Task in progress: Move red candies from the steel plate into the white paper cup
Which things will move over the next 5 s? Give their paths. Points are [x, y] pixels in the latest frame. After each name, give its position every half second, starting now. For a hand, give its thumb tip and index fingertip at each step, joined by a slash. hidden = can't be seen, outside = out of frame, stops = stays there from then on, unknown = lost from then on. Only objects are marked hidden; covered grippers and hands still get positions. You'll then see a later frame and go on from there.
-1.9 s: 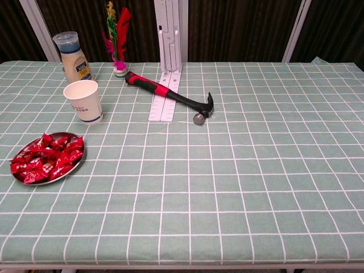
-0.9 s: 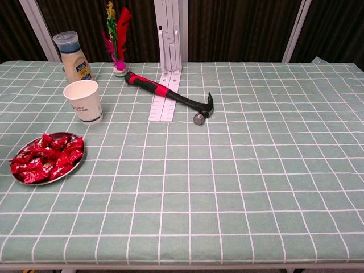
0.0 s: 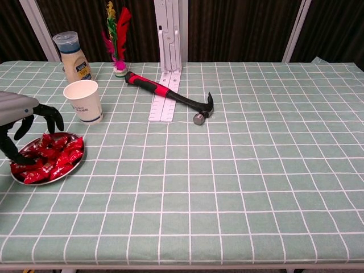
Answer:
red wrapped candy: [59, 143] [57, 144] [54, 144] [59, 146] [61, 138] [52, 102] [64, 77] [80, 80] [84, 77] hidden hidden
red wrapped candy: [48, 153] [50, 155] [51, 155] [53, 156] [55, 154] [53, 151] stops
red wrapped candy: [22, 158] [18, 160] [14, 162] [15, 161] [17, 160] stops
left robot hand: [35, 162]/[61, 130] [40, 164]/[60, 135] [43, 164]/[58, 140] [48, 161]/[60, 142] [50, 149]/[60, 133] [52, 109]/[57, 98] [69, 81]/[71, 73] [85, 84]/[88, 77] [83, 84]/[89, 75] [74, 86]/[82, 72] [31, 108]/[39, 88]

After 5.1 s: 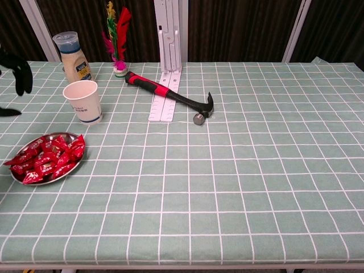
red wrapped candy: [52, 150] [52, 150] [52, 150] [51, 150] [51, 149] [48, 144] [46, 146] [45, 137] [37, 92] [62, 80] hidden
red wrapped candy: [46, 168] [46, 168] [46, 169] [49, 166] [46, 165] [46, 159] [48, 157] [43, 161] stops
left robot hand: [21, 113]/[29, 93] [23, 161]/[47, 130] [42, 165]/[65, 137] [46, 168]/[69, 143] [39, 167]/[61, 144] [39, 165]/[57, 148] [45, 161]/[57, 150] [49, 147]/[57, 137] [47, 104]/[49, 100] [68, 89]/[72, 86] [72, 83]/[83, 72]

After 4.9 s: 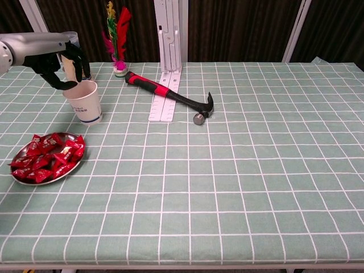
red wrapped candy: [64, 155] [64, 155] [64, 155] [64, 155] [63, 155] [64, 156] [61, 146] [58, 87] [78, 86] hidden hidden
left robot hand: [77, 84]/[88, 77] [51, 80]/[64, 52] [61, 147]/[81, 121] [62, 162]/[82, 139] [64, 163]/[78, 145] [61, 162]/[69, 151] [58, 152]/[66, 145] [60, 93]/[65, 87] [70, 83]/[77, 80] [56, 92]/[75, 71] [15, 133]/[37, 102]

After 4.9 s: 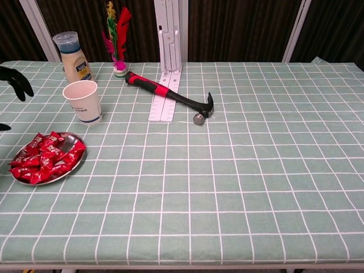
red wrapped candy: [51, 141] [51, 141] [46, 142] [39, 144] [32, 144] [34, 143] [40, 126] [56, 70] [67, 68] [75, 91] [77, 96]
red wrapped candy: [46, 163] [46, 163] [48, 163] [50, 162] [49, 160] [43, 161] [36, 161] stops
red wrapped candy: [34, 145] [34, 145] [33, 146] [30, 148] [26, 150] [26, 150] [30, 149] stops
red wrapped candy: [24, 162] [24, 162] [24, 163] [22, 163] [18, 163] stops
left robot hand: [10, 128]/[32, 96] [34, 153]/[55, 126] [42, 164]/[61, 140] [44, 160]/[55, 144] [37, 160]/[46, 146] [38, 156]/[45, 147] [46, 138]/[49, 135] [65, 83]/[68, 80] [73, 79]/[79, 78] [73, 81]/[86, 71] [33, 109]/[50, 89]

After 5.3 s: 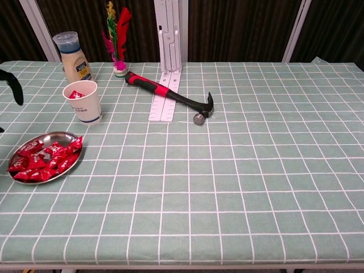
red wrapped candy: [36, 161] [36, 161] [39, 160] [39, 156] [38, 113] [68, 72] [88, 95] stops
left robot hand: [4, 131]/[21, 105] [20, 160]/[39, 142] [31, 163]/[50, 146] [31, 162]/[46, 151] [34, 118]/[42, 111] [69, 76]/[73, 71] [65, 90]/[79, 75] [18, 117]/[32, 100] [28, 151]/[41, 136] [30, 155]/[41, 141] [32, 154]/[39, 142]

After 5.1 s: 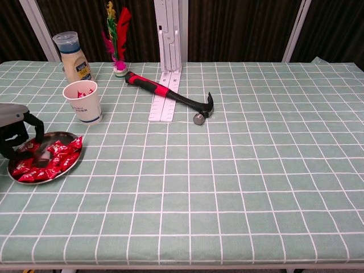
red wrapped candy: [30, 147] [52, 98] [75, 78] [83, 92] [84, 95] stops
red wrapped candy: [23, 167] [23, 167] [23, 167] [23, 167] [23, 167] [23, 167] [23, 165] [25, 161] [27, 149] [54, 106] [82, 75]
left robot hand: [32, 154]/[38, 142] [54, 105]/[57, 95] [75, 83]/[80, 76] [69, 85]/[83, 68] [36, 120]/[50, 102] [26, 151]/[40, 135] [22, 170]/[37, 154] [24, 168]/[35, 157] [27, 155]/[34, 147] [54, 112]/[60, 105] [82, 80]/[88, 75]

